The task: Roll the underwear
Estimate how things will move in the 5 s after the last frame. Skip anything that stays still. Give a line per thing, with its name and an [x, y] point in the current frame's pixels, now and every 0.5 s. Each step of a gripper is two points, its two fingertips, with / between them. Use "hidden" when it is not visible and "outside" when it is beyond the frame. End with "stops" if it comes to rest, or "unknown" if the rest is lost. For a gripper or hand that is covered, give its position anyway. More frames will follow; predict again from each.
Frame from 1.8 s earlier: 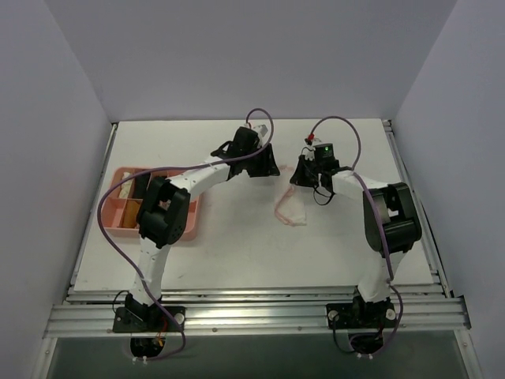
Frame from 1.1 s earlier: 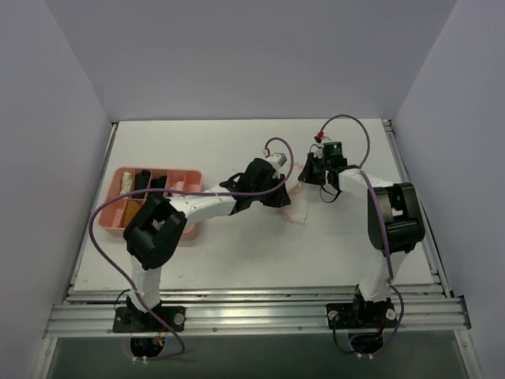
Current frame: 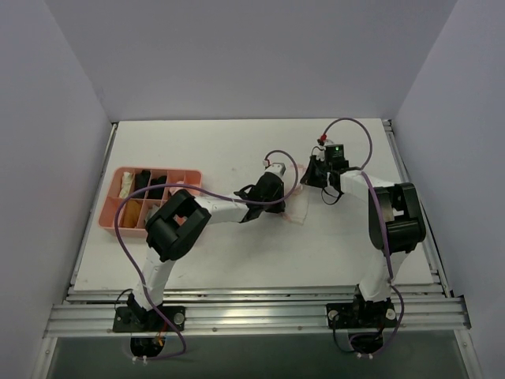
robot's left gripper: [284, 204]/[284, 204] [285, 207]/[285, 207] [296, 203]/[296, 203] [299, 207]/[299, 207] [298, 205]/[298, 205] [298, 205]/[298, 205] [298, 205]/[298, 205] [294, 202]/[301, 203] [299, 180]/[307, 181] [295, 194]/[303, 195] [296, 195]/[303, 196]
robot's right gripper: [301, 181]/[301, 181] [304, 180]/[304, 180] [304, 181]/[304, 181] [304, 183]/[304, 183] [307, 182]/[307, 182] [311, 191]/[311, 191] [313, 193]/[313, 193] [312, 192]/[313, 193] [311, 192]/[313, 193] [319, 178]/[320, 179] [313, 178]/[314, 179]

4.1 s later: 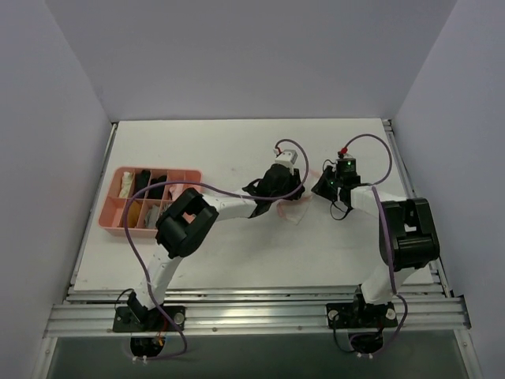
white underwear with pink trim: [299, 197] [299, 198] [300, 199] [299, 201] [296, 203] [296, 204] [297, 202] [297, 200] [298, 198] [301, 195] [292, 187]
robot's left gripper: [297, 186]/[305, 187] [295, 194]/[302, 195] [295, 195]/[302, 196] [295, 196]/[302, 198] [288, 202]/[295, 204] [280, 208]/[288, 210] [278, 209]/[286, 211] [276, 214]/[284, 216] [271, 210]/[280, 212] [281, 216]/[287, 217] [239, 176]/[247, 176]
robot's right gripper: [312, 190]/[314, 191] [317, 171]/[319, 172] [314, 178]/[315, 179] [298, 176]/[299, 177] [297, 177]/[298, 178] [296, 177]/[297, 177] [304, 178]/[305, 178] [309, 187]/[310, 188] [315, 177]/[317, 178] stops

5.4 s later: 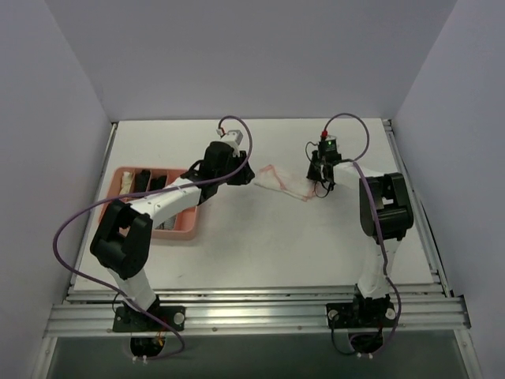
white underwear with pink trim: [286, 182] [275, 191] [270, 196] [265, 200] [266, 202] stops
robot's left gripper: [246, 174]/[254, 175] [236, 192]/[245, 192] [233, 213]/[243, 213] [238, 214]/[249, 215] [250, 215]/[251, 215] [255, 217]/[255, 217] [254, 223]/[258, 222] [239, 203]/[248, 202] [201, 193]/[214, 190] [192, 199]/[206, 195] [193, 199]/[206, 195]
robot's right gripper: [308, 176]/[310, 177] [293, 199]/[295, 200] [276, 223]/[278, 223] [280, 217]/[283, 217] [280, 219]/[282, 219] [274, 223]/[276, 223] [269, 219]/[278, 218] [263, 209]/[272, 203] [261, 231]/[266, 219] [260, 240]/[264, 228] [262, 233]/[264, 227]

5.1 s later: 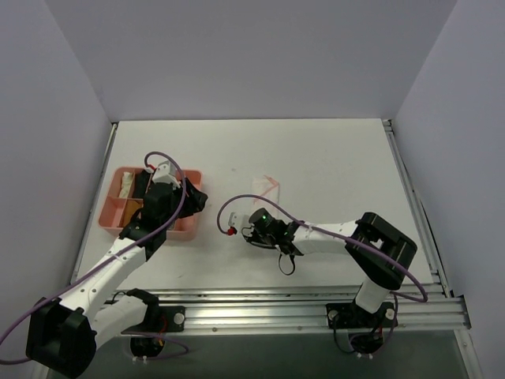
white underwear with pink trim: [265, 205] [263, 202] [258, 201] [258, 204] [260, 206] [261, 214] [261, 222] stops
robot's left gripper: [193, 199]/[206, 195] [204, 203]/[215, 201] [211, 208]/[221, 207] [222, 209]/[232, 213] [232, 220]/[240, 225] [243, 222]/[250, 230] [249, 243]/[256, 254] [246, 238]/[254, 249] [242, 232]/[250, 242] [247, 236]/[253, 245] [253, 242]/[253, 242]
robot's right gripper: [262, 231]/[263, 229] [251, 223]/[251, 223] [247, 221]/[247, 221] [247, 226]/[247, 226] [252, 228]/[252, 228] [252, 234]/[252, 234] [248, 250]/[248, 250] [250, 250]/[250, 250] [251, 249]/[251, 249] stops

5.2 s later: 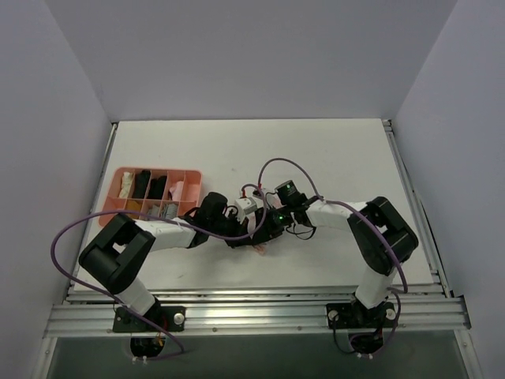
white underwear with pink trim: [262, 223] [262, 220] [262, 218] [263, 217] [263, 216] [264, 215] [264, 215] [264, 215] [263, 213] [261, 208] [263, 205]
robot's left gripper: [252, 242]/[252, 242] [246, 234]/[246, 234] [245, 234]/[245, 234] [245, 233]/[245, 233] [245, 233]/[245, 233] [246, 232]/[246, 232] [245, 231]/[245, 231] [245, 230]/[245, 230] [245, 230]/[245, 230] [243, 224]/[245, 225] [233, 212]/[240, 215]
robot's right gripper: [252, 245]/[254, 244] [247, 242]/[253, 236] [252, 238]/[259, 231] [254, 232]/[262, 224] [251, 245]/[258, 237] [249, 242]/[255, 235] [250, 236]/[252, 234] [248, 240]/[254, 233] [250, 239]/[254, 235] [254, 230]/[254, 230] [257, 227]/[257, 227]

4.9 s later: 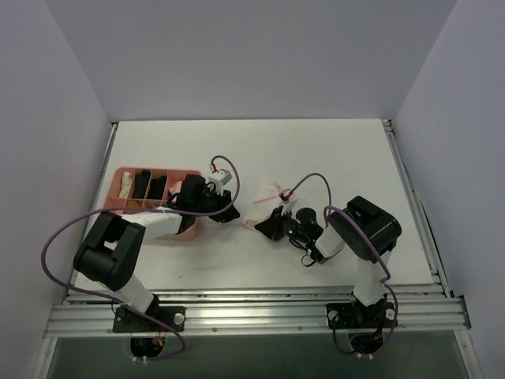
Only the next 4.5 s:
robot's left gripper: [234, 212]/[240, 215] [237, 219]/[245, 224] [239, 217]/[247, 221] [242, 211]/[247, 215] [250, 224]/[253, 227] [253, 224]/[255, 227] [251, 207]/[254, 210] [252, 216]/[255, 218] stops
robot's right gripper: [257, 228]/[257, 228] [256, 224]/[256, 224] [254, 224]/[255, 224] [255, 225]/[255, 225] [255, 225]/[255, 225] [256, 225]/[256, 225] [256, 224]/[256, 224] [256, 224]/[256, 224] [257, 224]/[257, 224] [266, 224]/[268, 224]

